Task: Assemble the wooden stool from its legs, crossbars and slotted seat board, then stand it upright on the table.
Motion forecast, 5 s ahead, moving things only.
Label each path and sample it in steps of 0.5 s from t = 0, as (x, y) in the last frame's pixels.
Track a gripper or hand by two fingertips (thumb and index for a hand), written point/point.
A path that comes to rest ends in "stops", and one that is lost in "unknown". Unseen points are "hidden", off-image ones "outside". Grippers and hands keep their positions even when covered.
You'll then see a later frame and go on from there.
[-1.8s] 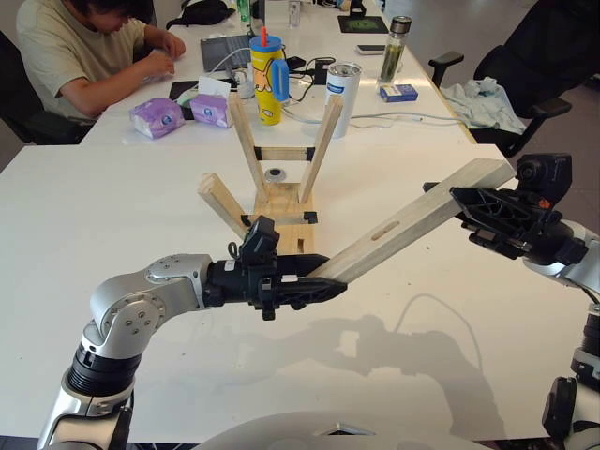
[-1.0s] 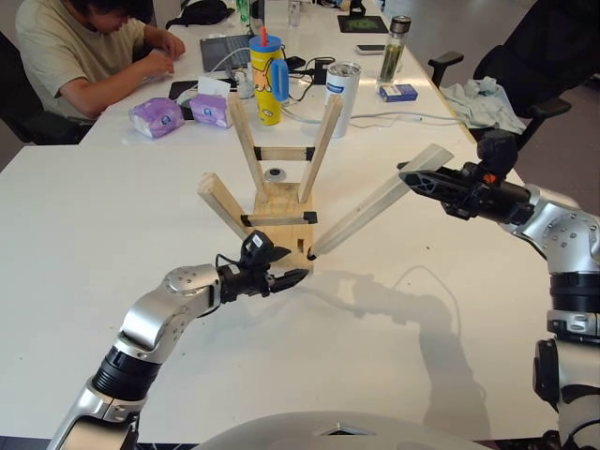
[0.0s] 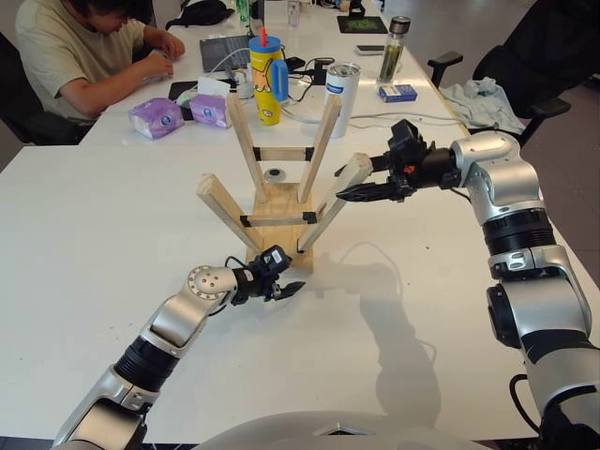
wooden stool leg: (332, 204) (318, 211) (313, 209) (309, 207) (308, 206) (306, 203) (304, 201) (306, 201) (308, 202) (306, 201) (303, 200)
wooden stool with slotted seat: (275, 195) (268, 194) (266, 192) (264, 190) (263, 190) (263, 187) (263, 184) (264, 184) (268, 186) (265, 185) (261, 184)
left gripper: (292, 258)/(306, 282) (292, 257)/(307, 279) (293, 242)/(312, 268) (290, 219)/(310, 247) (277, 172)/(285, 199) (258, 204)/(277, 225) (245, 233)/(271, 247) (251, 246)/(277, 257) (254, 246)/(280, 258) (239, 242)/(268, 255) (196, 208)/(227, 221)
right gripper: (336, 195)/(335, 173) (317, 210)/(316, 187) (310, 207)/(310, 183) (303, 204)/(305, 181) (302, 203)/(304, 181) (300, 199)/(305, 174) (305, 177)/(313, 149) (338, 84)/(352, 56) (286, 105)/(308, 87) (324, 128)/(350, 123) (332, 167)/(358, 163)

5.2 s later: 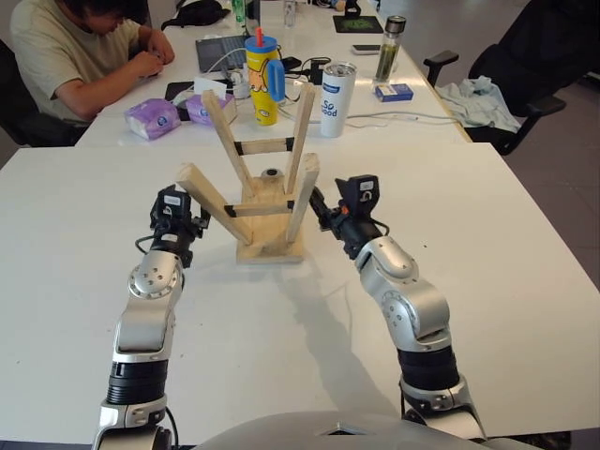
wooden stool leg: (302, 199) (278, 213) (255, 228) (241, 241) (241, 247) (242, 242) (241, 229) (250, 170) (258, 168) (253, 208) (253, 208)
wooden stool with slotted seat: (261, 185) (275, 194) (289, 203) (302, 216) (305, 223) (306, 220) (303, 211) (307, 186) (307, 198) (298, 216) (298, 216)
left gripper: (174, 187)/(206, 200) (195, 211)/(221, 227) (215, 236)/(236, 255) (222, 248)/(243, 265) (203, 266)/(232, 275) (205, 268)/(233, 277) (209, 261)/(237, 271) (209, 234)/(241, 242) (209, 206)/(241, 217) (212, 212)/(238, 229) (235, 233)/(261, 252)
right gripper: (310, 188)/(337, 179) (284, 199)/(306, 185) (258, 211)/(275, 191) (254, 231)/(274, 216) (305, 293)/(323, 277) (350, 299)/(368, 286) (361, 276)/(381, 265) (377, 233)/(402, 226) (384, 195)/(412, 194) (397, 205)/(423, 204) (397, 211)/(422, 210)

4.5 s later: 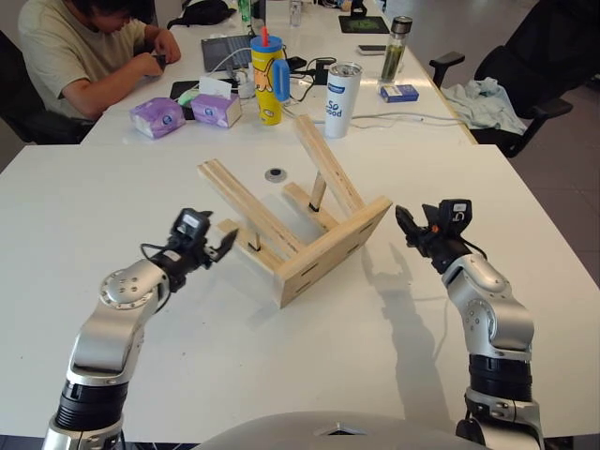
wooden stool leg: (253, 208) (253, 208) (253, 208) (252, 203) (244, 179) (234, 156) (211, 169) (213, 175) (217, 172) (222, 153) (233, 137)
wooden stool with slotted seat: (298, 216) (298, 216) (298, 216) (298, 211) (300, 191) (292, 156) (264, 160) (266, 171) (267, 168) (263, 153) (259, 143)
left gripper: (212, 212)/(238, 229) (235, 233)/(261, 252) (257, 255)/(284, 276) (275, 265)/(301, 285) (272, 232)/(296, 239) (253, 153)/(269, 147) (188, 130)/(192, 114) (164, 154)/(155, 126) (231, 250)/(244, 254) (230, 223)/(247, 247) (250, 224)/(268, 247)
right gripper: (397, 205)/(423, 204) (397, 211)/(422, 210) (397, 217)/(422, 216) (396, 222)/(422, 222) (394, 224)/(420, 224) (393, 225)/(418, 225) (384, 228)/(410, 227) (382, 226)/(408, 226) (385, 226)/(410, 225) (376, 220)/(400, 218) (366, 217)/(389, 214)

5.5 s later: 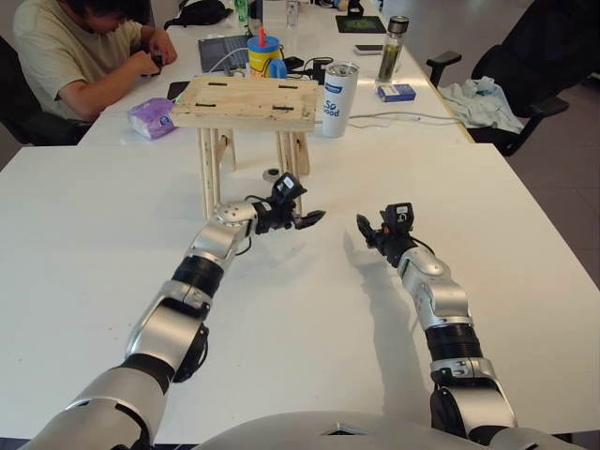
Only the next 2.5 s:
left gripper: (307, 189)/(325, 212) (269, 177)/(293, 191) (232, 165)/(262, 171) (194, 153)/(230, 150) (189, 144)/(224, 145) (192, 153)/(228, 155)
right gripper: (357, 214)/(381, 211) (354, 198)/(378, 195) (352, 182)/(376, 179) (349, 167)/(373, 163) (361, 181)/(388, 181) (348, 182)/(374, 180)
hand on the left: (152, 61)/(158, 70) (162, 66)/(169, 71) (171, 72)/(180, 71) (181, 77)/(191, 71) (183, 88)/(190, 81) (181, 90)/(188, 83)

